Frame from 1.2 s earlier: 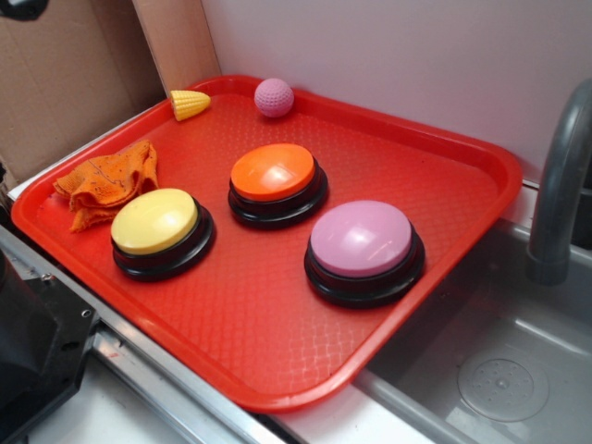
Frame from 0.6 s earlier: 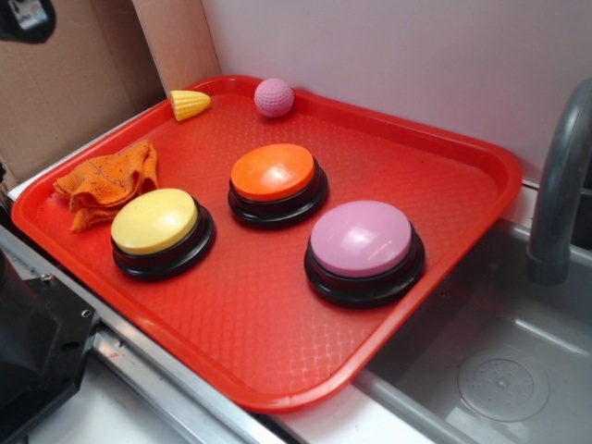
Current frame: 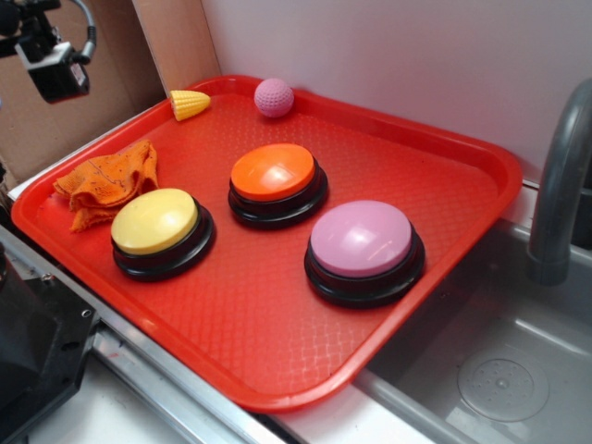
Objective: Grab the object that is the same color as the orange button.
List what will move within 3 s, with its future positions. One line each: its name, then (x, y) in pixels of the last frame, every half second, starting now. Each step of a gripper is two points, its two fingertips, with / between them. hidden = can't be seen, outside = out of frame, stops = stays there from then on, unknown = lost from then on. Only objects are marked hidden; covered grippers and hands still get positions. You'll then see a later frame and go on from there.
orange cloth: (109, 183) (109, 183) (110, 184) (111, 185) (111, 186) (106, 184) (92, 172)
robot's right gripper: outside/(69, 102) (19, 164)/(84, 140) (43, 184)/(103, 161) (57, 199)/(115, 176) (70, 198)/(118, 178) (78, 186)/(104, 176) (67, 120)/(89, 118)

